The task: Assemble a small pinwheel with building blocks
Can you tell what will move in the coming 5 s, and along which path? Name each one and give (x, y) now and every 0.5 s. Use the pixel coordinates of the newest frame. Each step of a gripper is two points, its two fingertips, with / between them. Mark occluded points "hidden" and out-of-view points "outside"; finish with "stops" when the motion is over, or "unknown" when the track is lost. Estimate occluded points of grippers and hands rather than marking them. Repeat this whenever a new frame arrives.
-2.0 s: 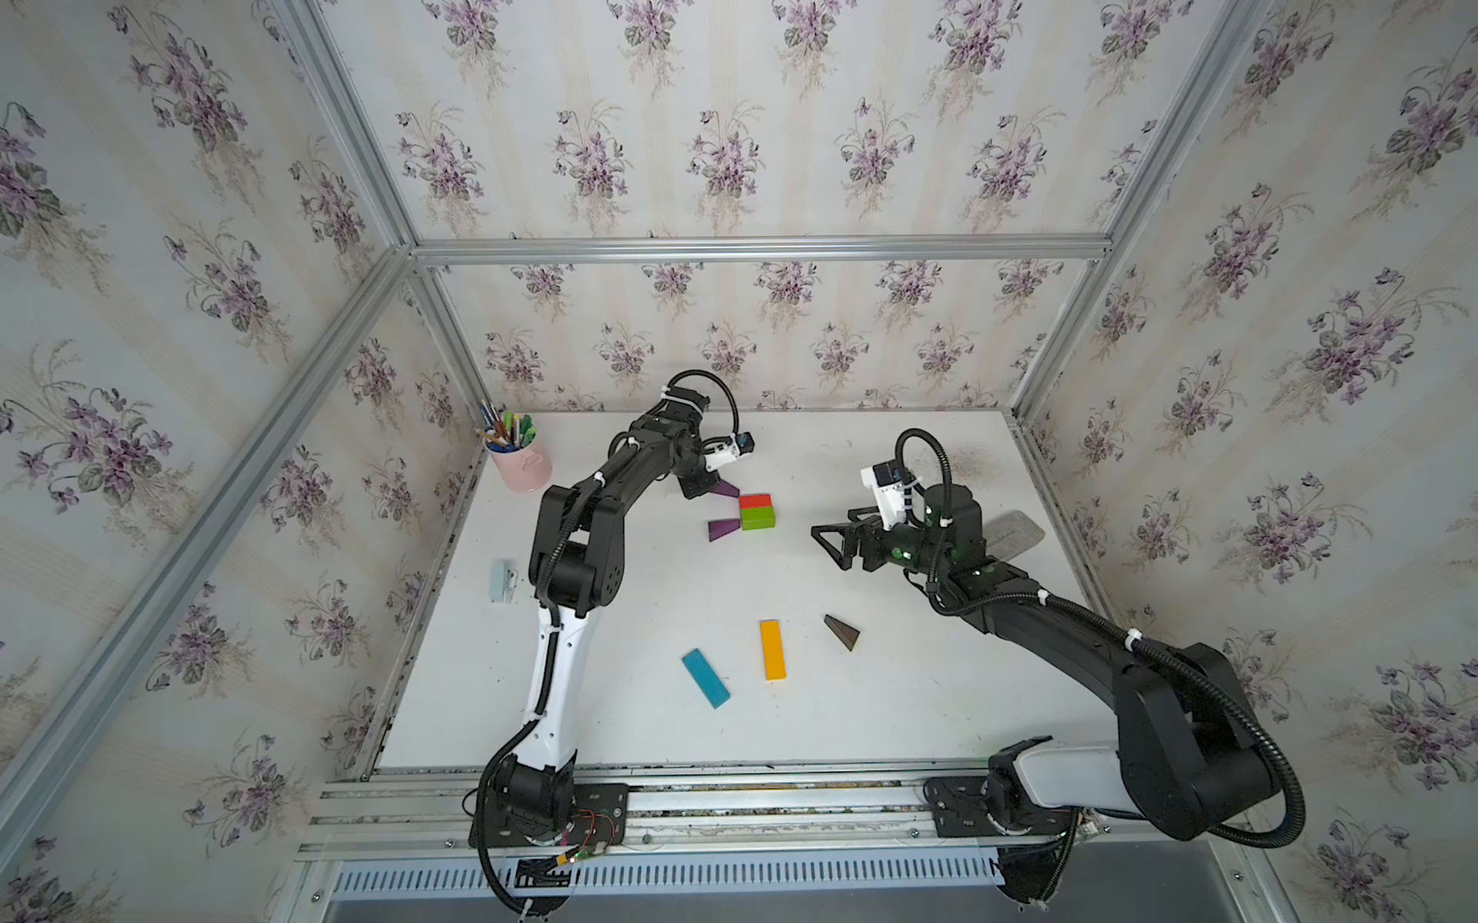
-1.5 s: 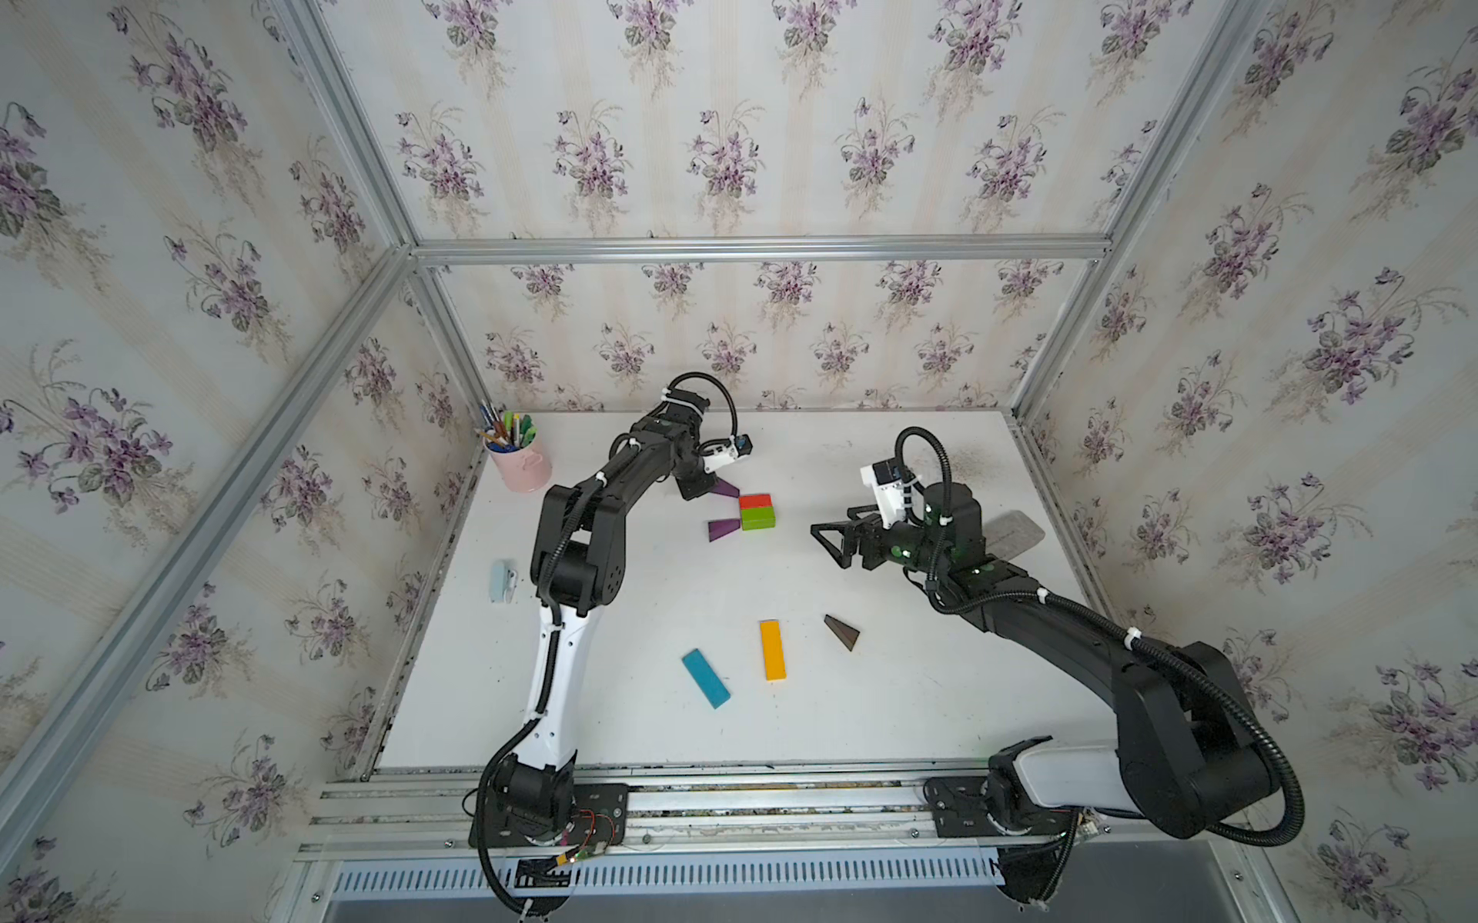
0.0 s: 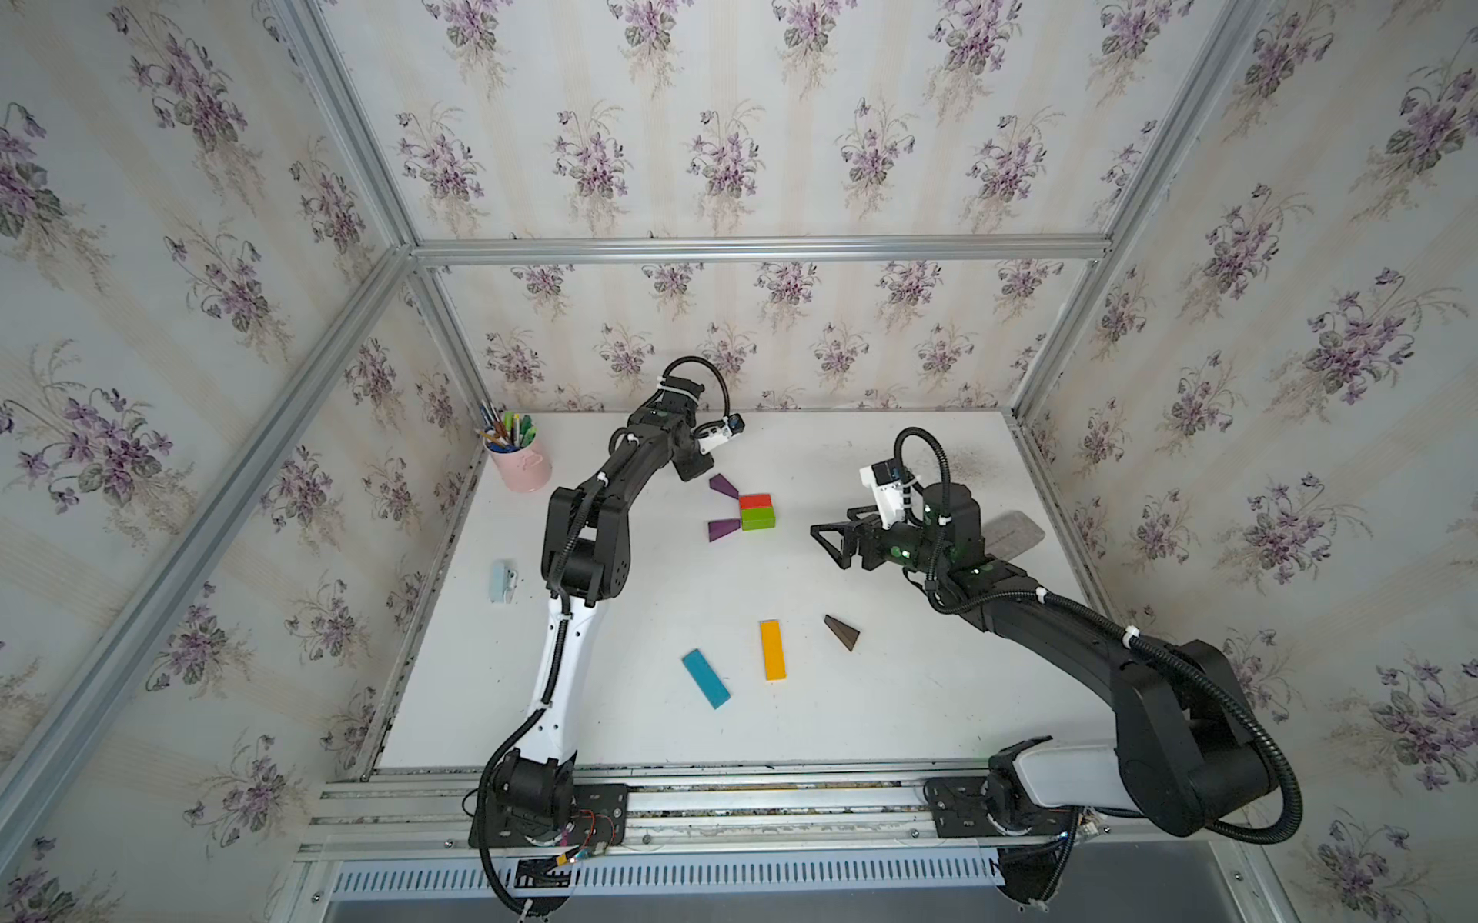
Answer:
left gripper: (707, 471)/(711, 466) (711, 473)/(716, 468) (711, 473)/(716, 468) (714, 475)/(718, 471) (719, 503)/(716, 493) (725, 531)/(713, 515) (731, 558)/(712, 538) (739, 580)/(716, 561) (746, 602)/(721, 584) stops
right gripper: (811, 531)/(847, 512) (811, 531)/(847, 512) (811, 531)/(847, 512) (811, 531)/(847, 512) (821, 541)/(853, 524) (832, 552)/(859, 535) (839, 567)/(863, 551) (834, 597)/(860, 582) (829, 628)/(857, 614) stops

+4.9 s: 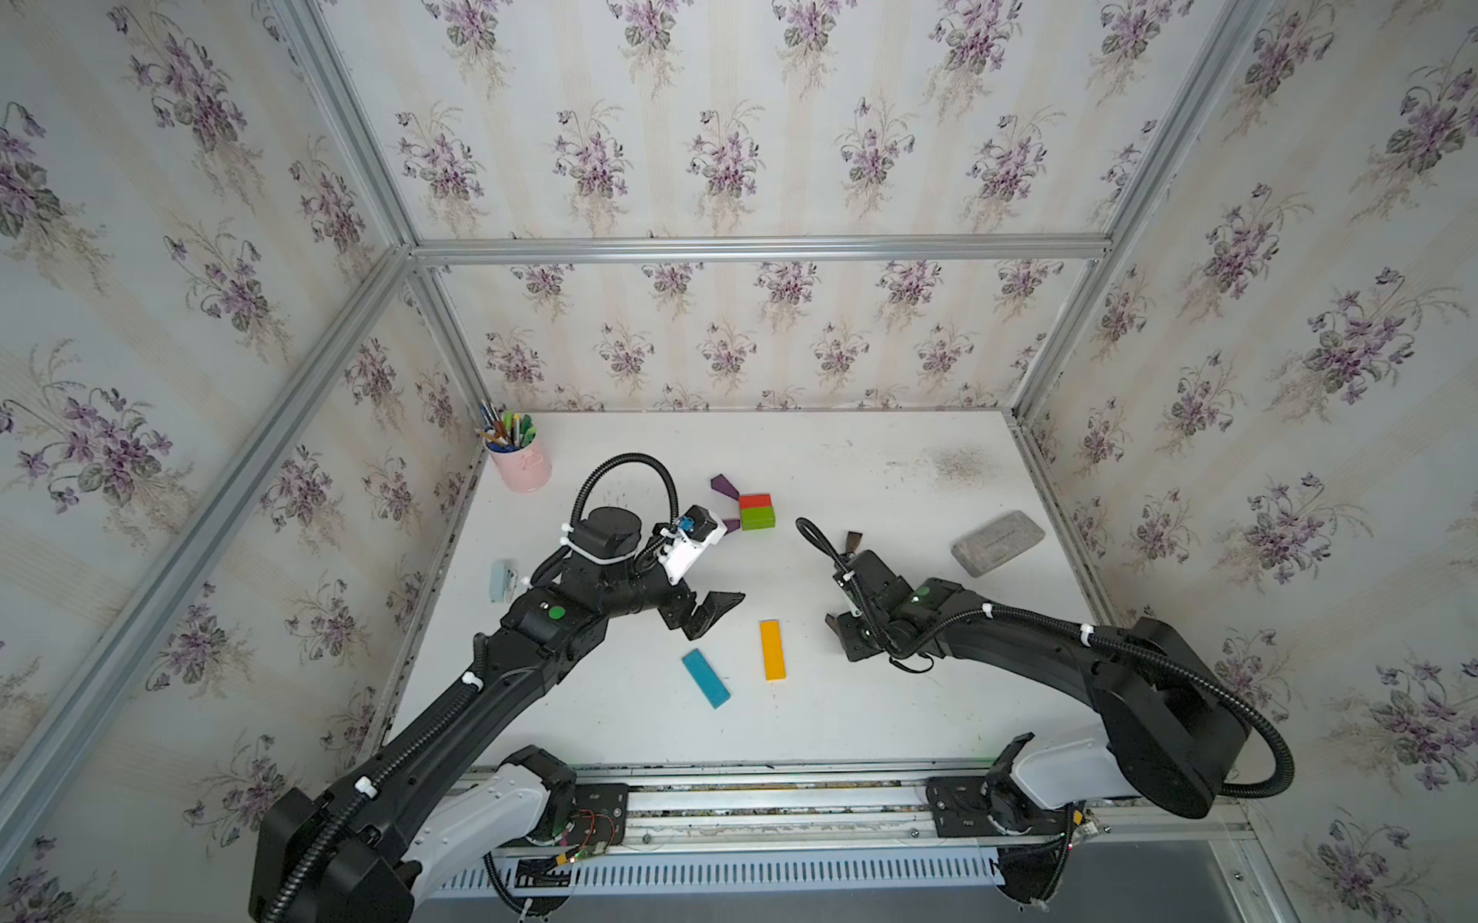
brown wedge block: (843, 630) (841, 627) (837, 614) (831, 564) (813, 503) stops
left gripper: (744, 598)/(721, 579) (744, 596)/(721, 578) (741, 591)/(718, 574) (720, 570)/(697, 559) (702, 554)/(679, 546) (698, 551)/(675, 545) (697, 550)/(674, 543) (697, 549)/(674, 542) (697, 547)/(674, 540) (706, 547)/(681, 540) (713, 549)/(688, 540)
right gripper: (831, 628)/(854, 614) (833, 626)/(850, 615) (830, 614)/(845, 605) (826, 565)/(841, 556) (814, 509)/(824, 497) stops

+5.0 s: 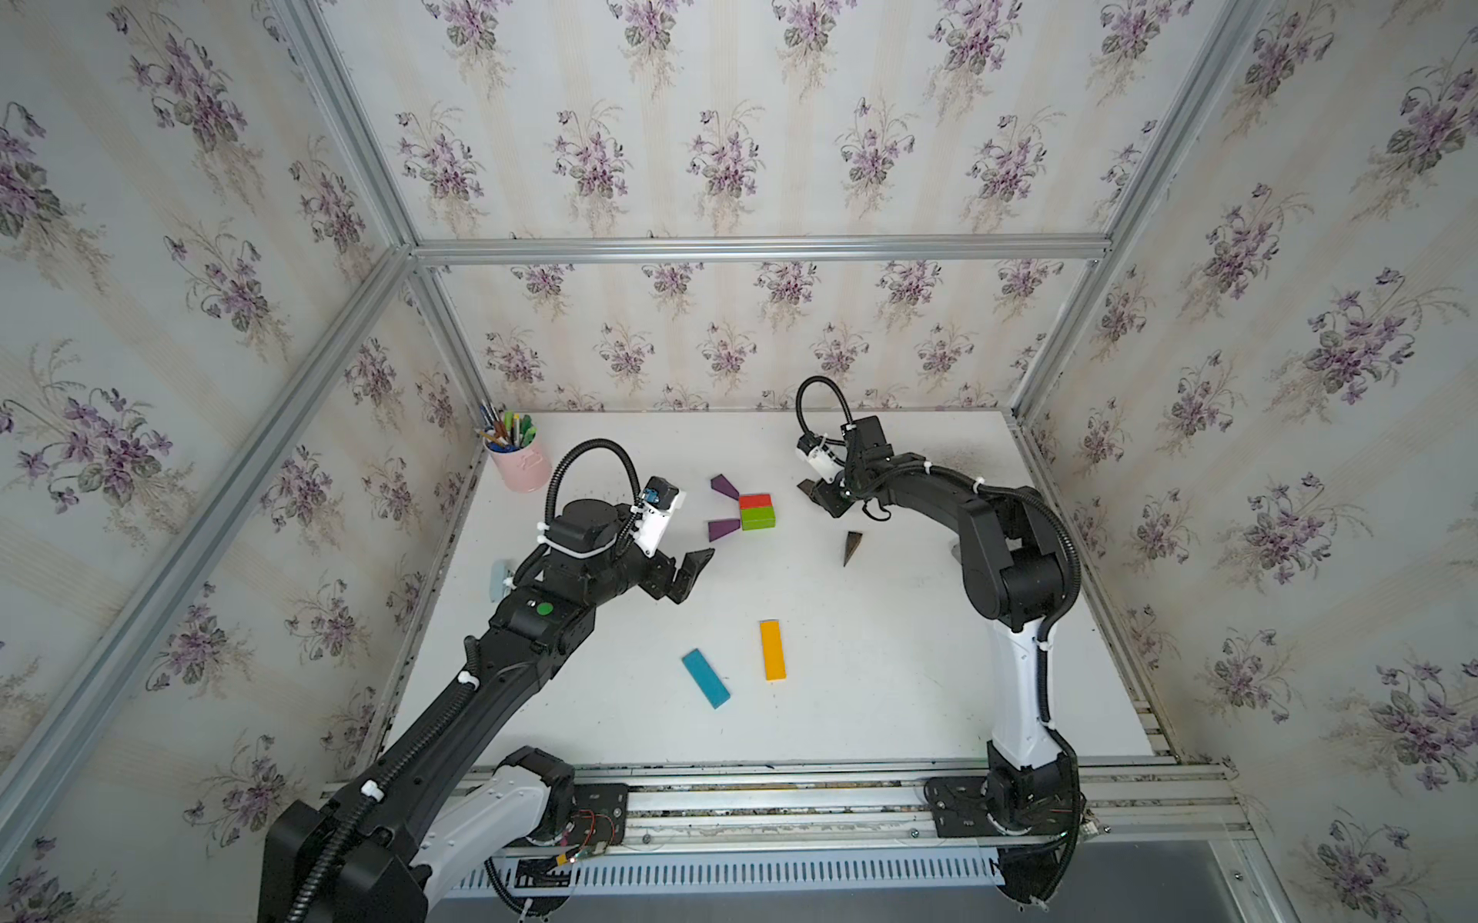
brown wedge block: (813, 491) (810, 489) (806, 485) (806, 485) (808, 487) (804, 506) (797, 521) (785, 536) (783, 543) (783, 550) (785, 561)
left gripper: (714, 549)/(688, 540) (714, 549)/(688, 540) (714, 550)/(688, 540) (717, 554)/(692, 543) (721, 561)/(695, 547) (736, 542)/(724, 522) (760, 551)/(760, 524) (772, 554)/(772, 530) (777, 554)/(777, 536) (780, 559)/(780, 543) (781, 568)/(781, 554)
right gripper: (811, 498)/(822, 487) (811, 500)/(822, 487) (810, 494)/(817, 482) (809, 492)/(817, 481) (811, 496)/(820, 482) (809, 516)/(817, 502) (804, 533)/(811, 519) (791, 543)/(794, 531) (792, 546)/(792, 533) (794, 552)/(792, 539) (804, 545)/(816, 518)

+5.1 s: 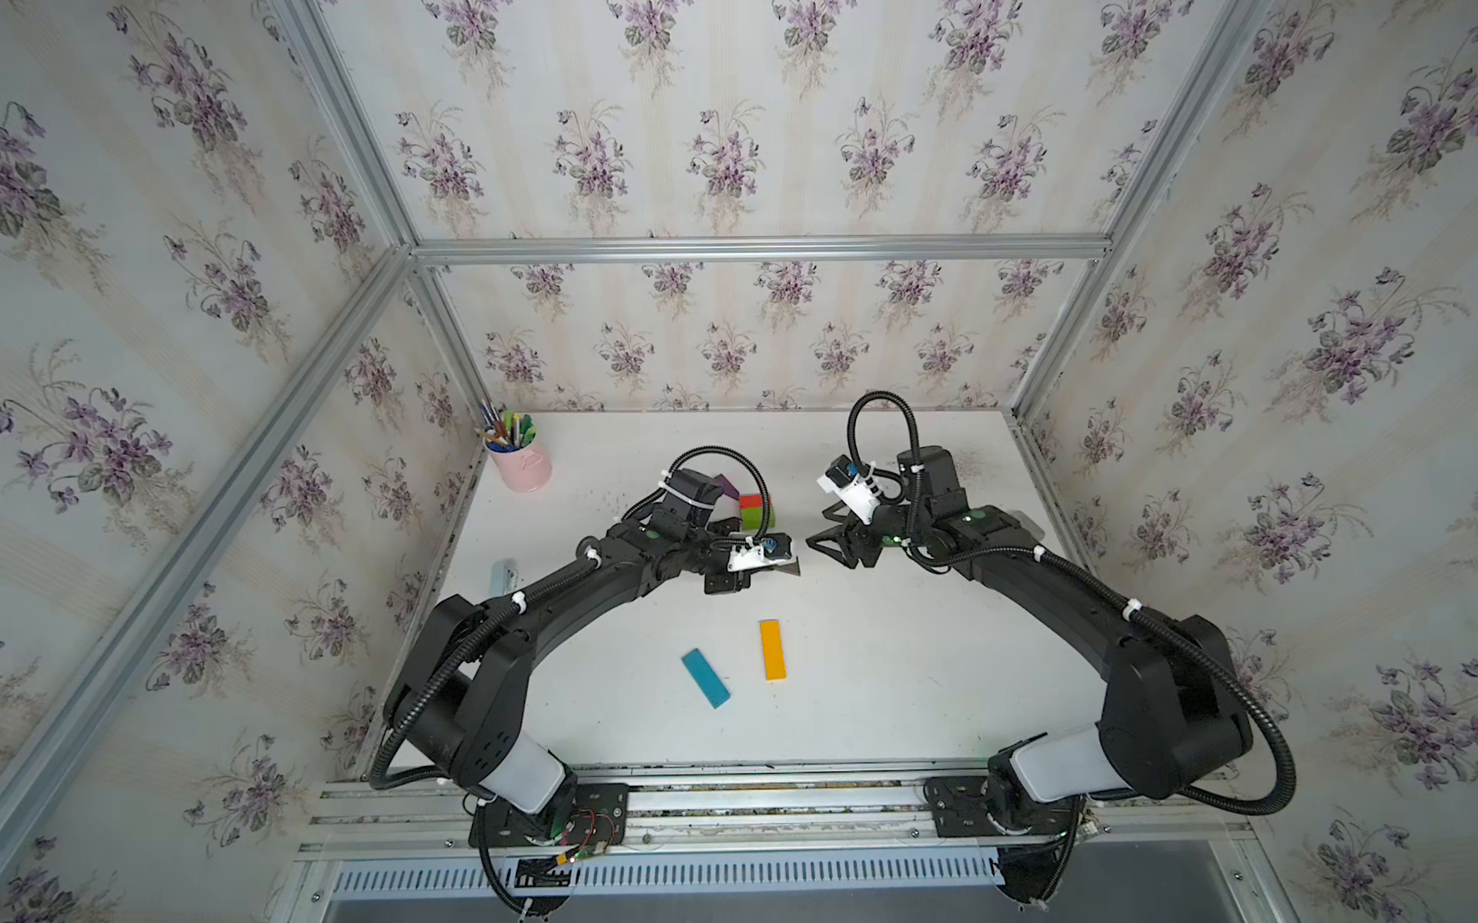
brown wedge block: (785, 563) (785, 558) (785, 555) (785, 554) (785, 554) (793, 552) (799, 535) (801, 518) (798, 520) (803, 515) (807, 490)
left gripper: (781, 570)/(781, 556) (778, 565)/(778, 551) (778, 562)/(778, 548) (778, 561)/(778, 547) (778, 562)/(778, 547) (776, 588)/(771, 555) (736, 575)/(717, 551) (714, 572)/(693, 554) stops
right gripper: (806, 542)/(822, 512) (799, 554)/(808, 525) (792, 559)/(802, 536) (788, 561)/(796, 543) (784, 561)/(791, 546) (794, 559)/(801, 545) (800, 542)/(809, 530) (804, 526)/(812, 513) (801, 528)/(810, 514) (806, 522)/(812, 508) (813, 497)/(818, 485)

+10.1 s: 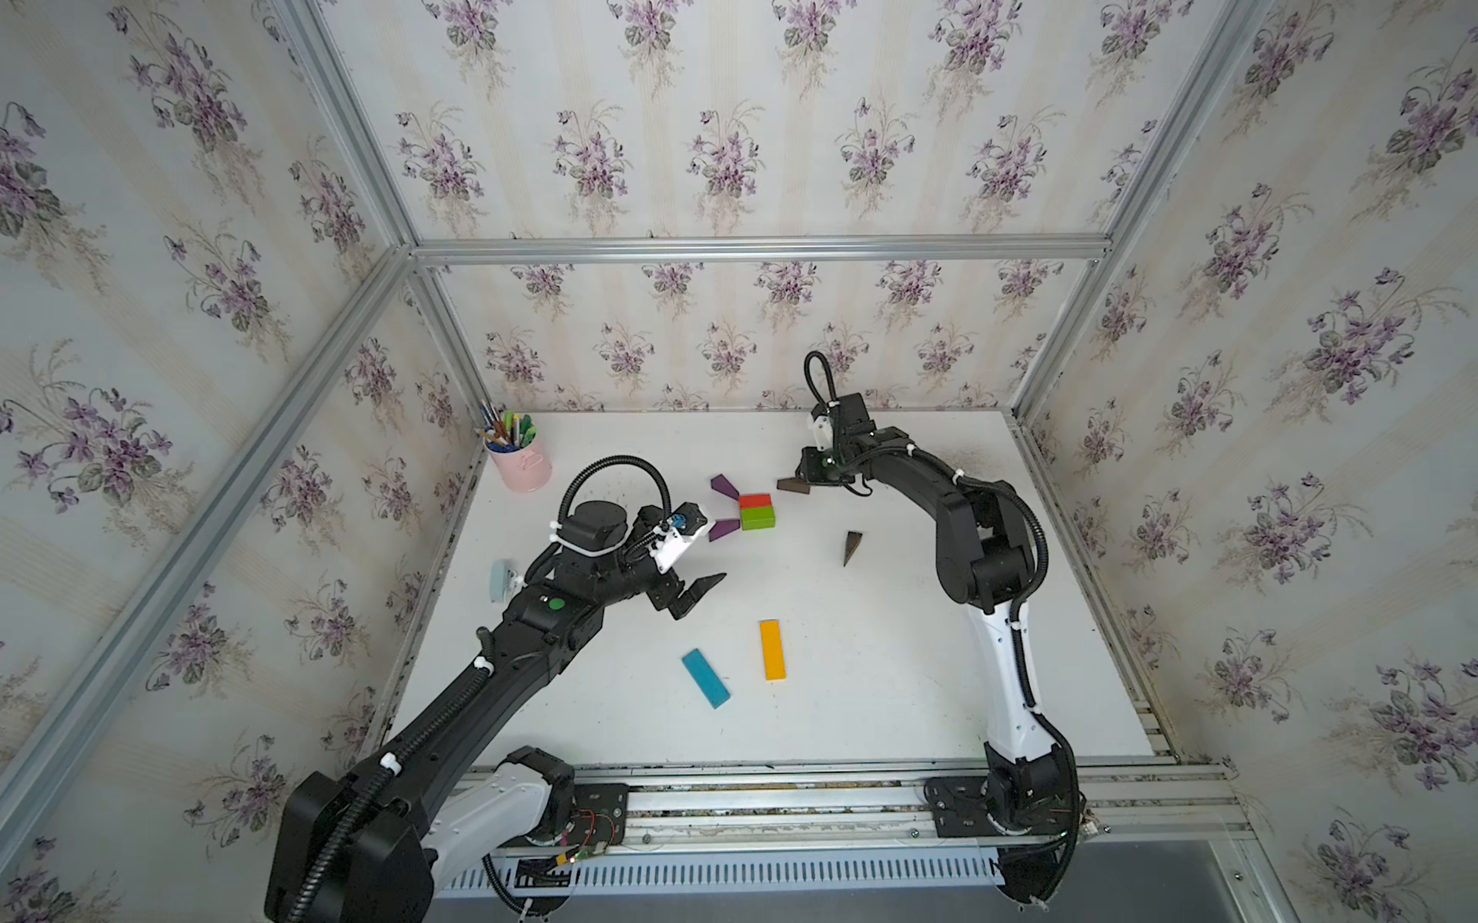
right gripper: (794, 475)/(799, 471) (792, 473)/(797, 468) (792, 469)/(797, 464) (793, 468)/(797, 464) (794, 473)/(799, 469) (792, 474)/(796, 469) (790, 475)/(794, 470) (798, 485)/(803, 481) (806, 491)/(811, 486) (808, 502)/(813, 497) (799, 501)/(804, 496)

